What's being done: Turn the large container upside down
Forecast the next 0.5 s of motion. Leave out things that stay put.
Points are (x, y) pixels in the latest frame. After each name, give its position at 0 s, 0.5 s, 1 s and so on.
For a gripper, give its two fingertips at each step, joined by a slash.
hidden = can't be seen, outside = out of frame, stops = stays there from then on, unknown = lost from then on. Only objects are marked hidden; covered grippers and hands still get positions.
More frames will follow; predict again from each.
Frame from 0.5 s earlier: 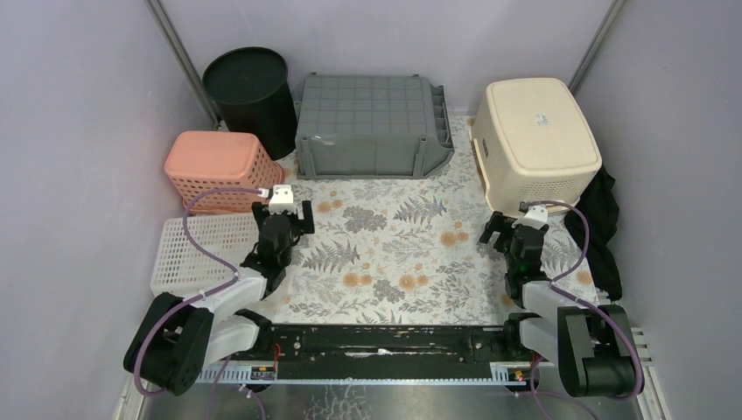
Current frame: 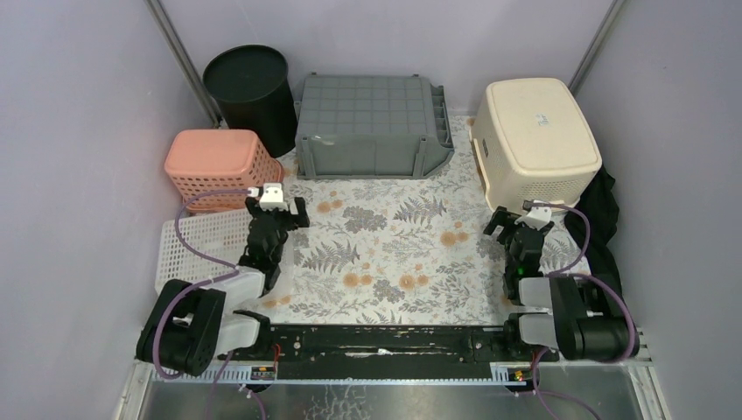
robot's right gripper: (496, 212)/(527, 221) (486, 206)/(517, 210)

